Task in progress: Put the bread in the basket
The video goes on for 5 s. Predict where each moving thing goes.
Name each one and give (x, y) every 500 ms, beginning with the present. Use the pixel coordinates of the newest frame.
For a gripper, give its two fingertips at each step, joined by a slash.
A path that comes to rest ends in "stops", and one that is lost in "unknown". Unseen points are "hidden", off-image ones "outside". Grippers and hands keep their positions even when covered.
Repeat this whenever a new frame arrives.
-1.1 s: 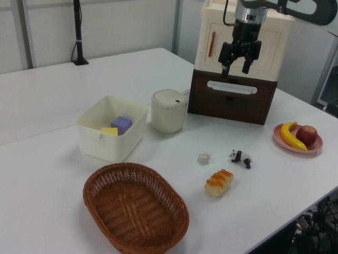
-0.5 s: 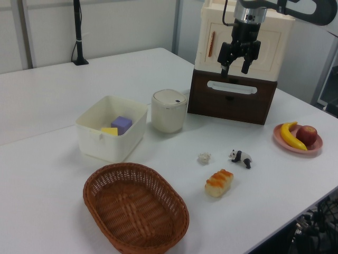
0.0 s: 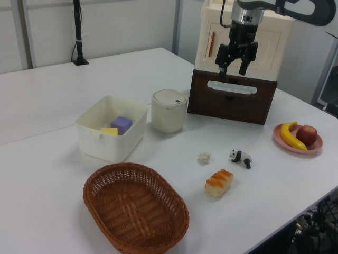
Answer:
bread with orange topping: (219, 183) (219, 183) (219, 183) (219, 183) (219, 183) (219, 183) (217, 183) (207, 167) (188, 155) (167, 171) (145, 182)
gripper: (241, 74)/(222, 78) (232, 94)/(229, 104) (228, 128)/(250, 134) (209, 148)/(232, 156) (208, 166)/(230, 175) (209, 177)/(231, 185) (211, 181)/(224, 185) (208, 171)/(211, 173) (189, 150)/(190, 152) (170, 172)/(170, 176) (143, 182)/(141, 186)

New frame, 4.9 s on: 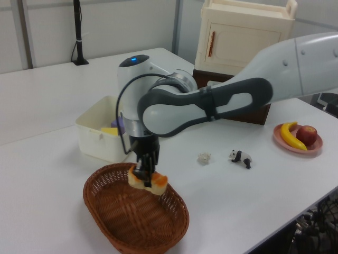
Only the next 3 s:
bread with orange topping: (148, 180) (135, 189) (147, 194) stops
gripper: (150, 182)/(147, 186) (140, 181)/(131, 192) (147, 172)/(131, 191) (178, 122)/(159, 135) (222, 92)/(202, 99) (244, 79)/(225, 80) (243, 81)/(224, 82)

